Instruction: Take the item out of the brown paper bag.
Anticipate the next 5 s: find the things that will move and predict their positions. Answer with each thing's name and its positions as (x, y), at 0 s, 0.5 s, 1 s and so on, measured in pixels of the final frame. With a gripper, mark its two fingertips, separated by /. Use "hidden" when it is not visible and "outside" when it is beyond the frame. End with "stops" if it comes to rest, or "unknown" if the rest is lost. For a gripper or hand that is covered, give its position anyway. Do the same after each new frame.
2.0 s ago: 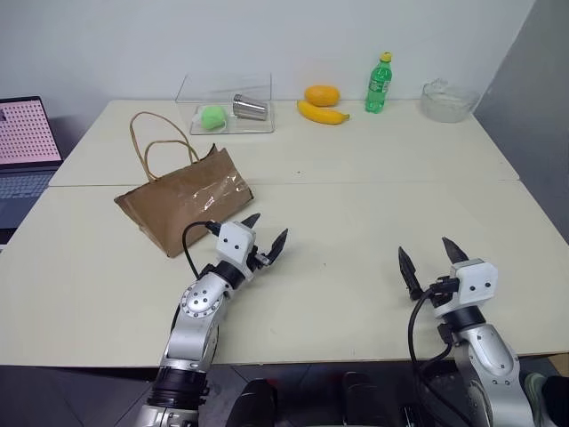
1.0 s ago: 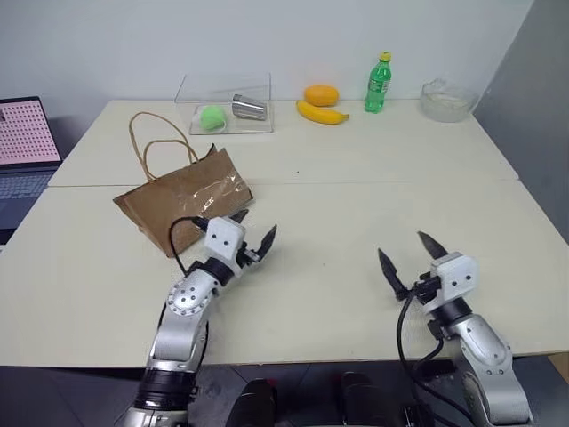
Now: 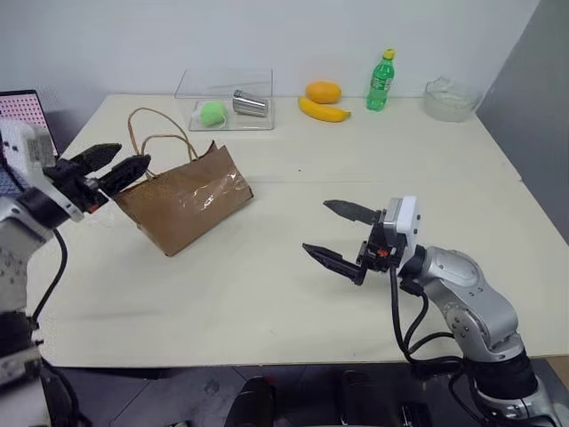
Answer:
brown paper bag: (184, 197) (182, 197) (179, 197) (178, 195) (225, 168) (250, 172) (272, 169) (279, 175) (286, 180) (291, 184) (293, 187)
left gripper: (122, 145)/(150, 157) (135, 128)/(158, 141) (156, 117)/(172, 132) (171, 112)/(173, 116) (233, 74)/(236, 80) (271, 81)/(274, 86) (297, 79)/(300, 85) (291, 85)/(300, 103) (285, 92)/(299, 121) (268, 107)/(286, 140) (249, 138)/(267, 171)
right gripper: (324, 203)/(302, 244) (326, 205)/(304, 247) (329, 204)/(306, 246) (337, 204)/(313, 246) (348, 218)/(322, 261) (373, 210)/(339, 248) (388, 203)/(350, 238) (389, 201)/(350, 236) (390, 198)/(351, 234) (385, 197)/(348, 233) (369, 191)/(339, 230)

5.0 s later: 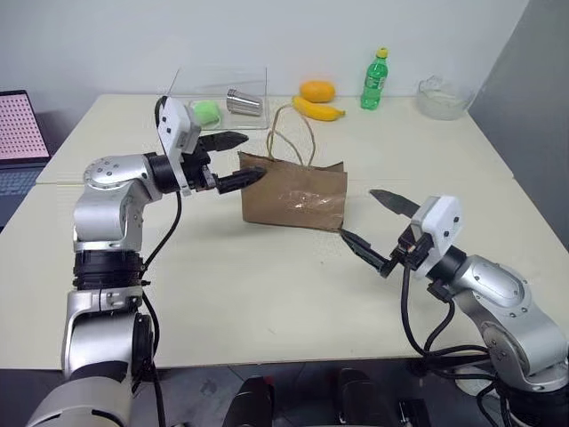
brown paper bag: (293, 187) (293, 187) (289, 196) (276, 220) (281, 248) (281, 248) (282, 248) (282, 248) (282, 248) (283, 243) (286, 233)
left gripper: (249, 138)/(267, 171) (243, 193)/(268, 223) (240, 221)/(268, 254) (244, 247)/(268, 288) (224, 249)/(244, 297) (239, 255)/(250, 303) (254, 261)/(255, 308) (266, 268)/(261, 315) (280, 281)/(275, 319) (291, 268)/(289, 286) (300, 236)/(300, 242)
right gripper: (369, 191)/(339, 230) (345, 142)/(335, 155) (324, 152)/(323, 156) (310, 228)/(311, 232) (302, 239)/(302, 246) (315, 250)/(312, 265) (328, 261)/(322, 285) (336, 267)/(329, 297) (338, 267)/(332, 298) (336, 284)/(334, 317) (326, 305)/(329, 341)

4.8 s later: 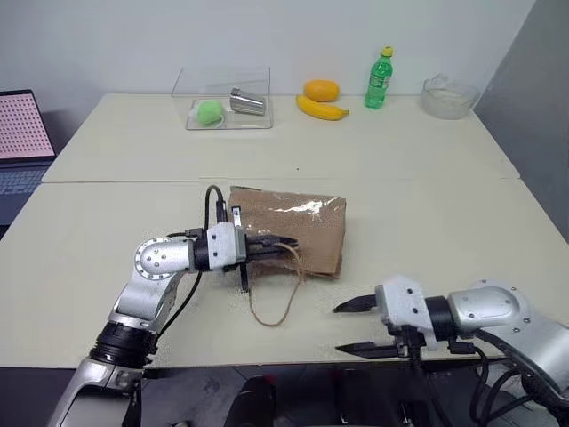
brown paper bag: (285, 235) (288, 230) (290, 226) (289, 225) (289, 225) (292, 224) (294, 221) stops
left gripper: (297, 240)/(298, 246) (305, 230)/(304, 236) (313, 221)/(309, 227) (315, 219)/(313, 225) (317, 218)/(315, 224) (317, 204)/(315, 210) (313, 171)/(313, 176) (314, 127)/(315, 132) (318, 123)/(320, 127) (325, 137)/(327, 141) (326, 133)/(328, 137)
right gripper: (333, 310)/(335, 348) (316, 296)/(320, 330) (299, 281)/(304, 312) (290, 273)/(295, 294) (286, 275)/(288, 285) (288, 280)/(290, 284) (295, 286)/(297, 290) (297, 294)/(298, 298) (315, 266)/(313, 292) (323, 216)/(315, 268) (301, 206)/(292, 244)

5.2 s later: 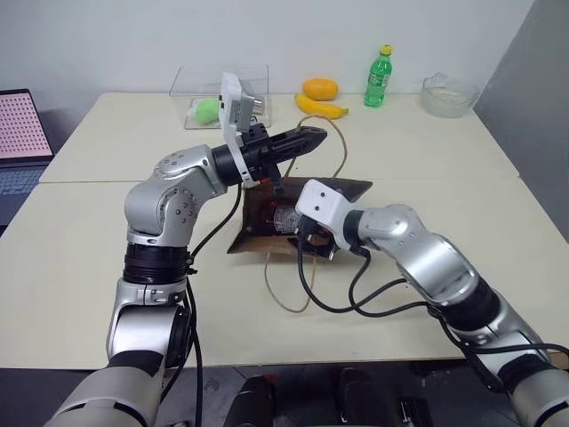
brown paper bag: (295, 218) (300, 230) (300, 229) (297, 226) (300, 227) (303, 225) (304, 215) (304, 214) (304, 213) (306, 212) (306, 208)
red ketchup bottle: (293, 219) (296, 228) (295, 230) (296, 228) (302, 225) (303, 218) (309, 204) (416, 163) (428, 204) (427, 214) (427, 215)
left gripper: (325, 131)/(327, 134) (329, 130)/(331, 133) (330, 131)/(332, 134) (328, 133)/(329, 137) (321, 130)/(323, 134) (317, 123)/(318, 127) (316, 121)/(317, 125) (317, 122)/(319, 126) (317, 124)/(318, 127) (293, 133)/(301, 138) (234, 151)/(258, 159)
right gripper: (293, 212)/(286, 239) (286, 216)/(286, 248) (283, 216)/(285, 250) (285, 213)/(286, 245) (297, 209)/(295, 245) (313, 199)/(306, 246) (318, 183)/(307, 236) (426, 152)/(406, 185) (445, 194)/(427, 224) (441, 199)/(419, 234) (420, 197)/(390, 229)

